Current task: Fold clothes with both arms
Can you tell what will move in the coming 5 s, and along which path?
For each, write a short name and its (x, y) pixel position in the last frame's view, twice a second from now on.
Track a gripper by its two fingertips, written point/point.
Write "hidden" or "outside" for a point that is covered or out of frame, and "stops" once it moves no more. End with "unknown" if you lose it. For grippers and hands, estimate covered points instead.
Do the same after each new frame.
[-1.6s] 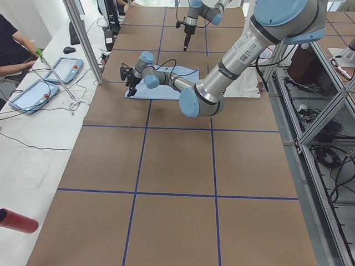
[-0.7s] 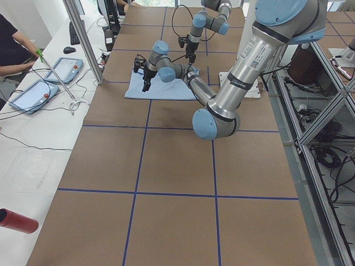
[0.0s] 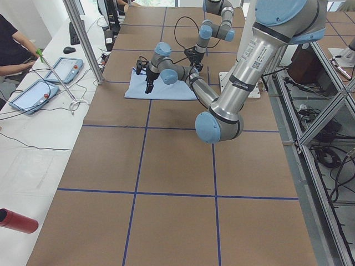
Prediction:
robot's right gripper: (196, 74)/(191, 68) (195, 74)/(193, 71) (195, 74)/(193, 71) (191, 71)/(191, 71) (190, 68)/(190, 68) (193, 61)/(193, 61) (191, 61)/(189, 56) (178, 66)/(176, 58) (176, 68)/(173, 59) (178, 69)/(176, 60) (179, 68)/(176, 60)

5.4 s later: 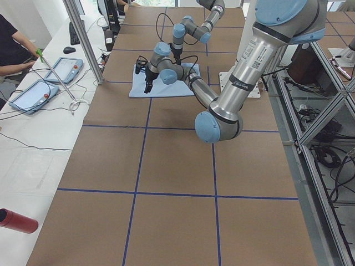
robot's left gripper: (146, 93)/(146, 82) (146, 93)/(147, 82) (146, 92)/(147, 81) (146, 91)/(147, 80) (149, 89)/(150, 77) (149, 88)/(150, 76) stops
robot's right gripper: (178, 67)/(175, 59) (177, 65)/(174, 57) (176, 63)/(173, 54) (172, 60)/(169, 52) (167, 63)/(164, 55) (158, 68)/(156, 60) (155, 69)/(153, 61) (155, 70)/(153, 61) (154, 69)/(152, 60) (151, 65)/(149, 57) (150, 64)/(149, 56)

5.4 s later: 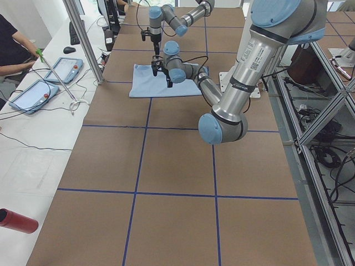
robot's left gripper: (169, 87)/(167, 75) (194, 90)/(188, 80) (206, 93)/(198, 85) (206, 95)/(198, 87) (205, 95)/(198, 88) (204, 95)/(198, 88) (205, 95)/(199, 89) (204, 94)/(200, 90) (203, 93)/(201, 92) stops
robot's right gripper: (158, 58)/(157, 52) (171, 49)/(171, 43) (177, 48)/(177, 43) (177, 48)/(177, 43) (177, 48)/(177, 43) (177, 49)/(177, 43) (177, 49)/(177, 43) (177, 48)/(177, 43) (177, 48)/(177, 43) (177, 48)/(178, 43) (185, 55)/(187, 50)

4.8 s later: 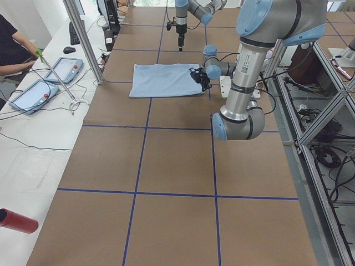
light blue shirt: (166, 80) (166, 80) (166, 80) (166, 80) (166, 80) (166, 80) (167, 80) (167, 80) (168, 80) (171, 80) (185, 82)
robot's left gripper: (203, 91)/(203, 91) (203, 90)/(203, 90) (204, 90)/(203, 90) (204, 89)/(204, 89) (204, 89)/(204, 89) (204, 89)/(204, 88) (204, 89)/(204, 88) (204, 89)/(204, 88) (204, 89)/(204, 89) (206, 86)/(206, 86) (223, 82)/(223, 82)
robot's right gripper: (181, 52)/(183, 47) (191, 62)/(194, 56) (196, 69)/(201, 63) (195, 70)/(200, 64) (195, 71)/(199, 65) (195, 72)/(200, 66) (195, 72)/(200, 66) (196, 71)/(199, 68) (197, 70)/(197, 70) (198, 68)/(198, 67) (209, 62)/(210, 62)

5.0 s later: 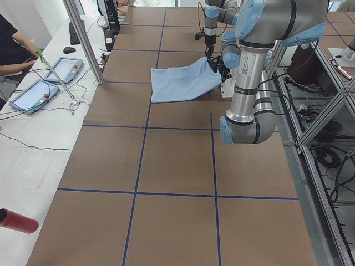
light blue shirt: (185, 82) (184, 84) (182, 85) (178, 85) (174, 86) (171, 85) stops
robot's left gripper: (223, 82)/(222, 82) (224, 80)/(224, 80) (203, 82)/(203, 82) (187, 85)/(187, 85) (173, 86)/(173, 86) (145, 96)/(144, 91) (144, 99)/(141, 89) (142, 103)/(140, 92) stops
robot's right gripper: (209, 63)/(209, 62) (212, 63)/(213, 62) (195, 64)/(195, 64) (178, 68)/(179, 68) (166, 70)/(167, 70) (149, 69)/(153, 67) (146, 66)/(153, 63) (158, 73)/(162, 66) (163, 76)/(165, 68) (160, 75)/(162, 66) (154, 69)/(155, 61)

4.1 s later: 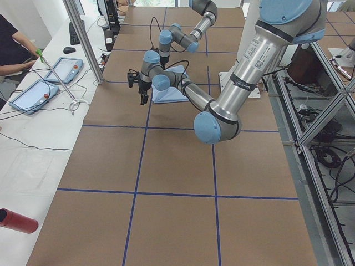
robot's left gripper: (142, 105)/(140, 94) (142, 105)/(140, 94) (143, 104)/(141, 94) (138, 110)/(139, 99) (124, 140)/(130, 127) (127, 176)/(137, 160) (140, 187)/(148, 169) (146, 190)/(152, 172) (152, 194)/(159, 176) stops
robot's right gripper: (162, 76)/(164, 68) (159, 74)/(160, 66) (151, 67)/(153, 58) (145, 47)/(146, 39) (154, 20)/(154, 15) (171, 7)/(170, 4) (175, 5)/(175, 2) (176, 5)/(176, 2) stops

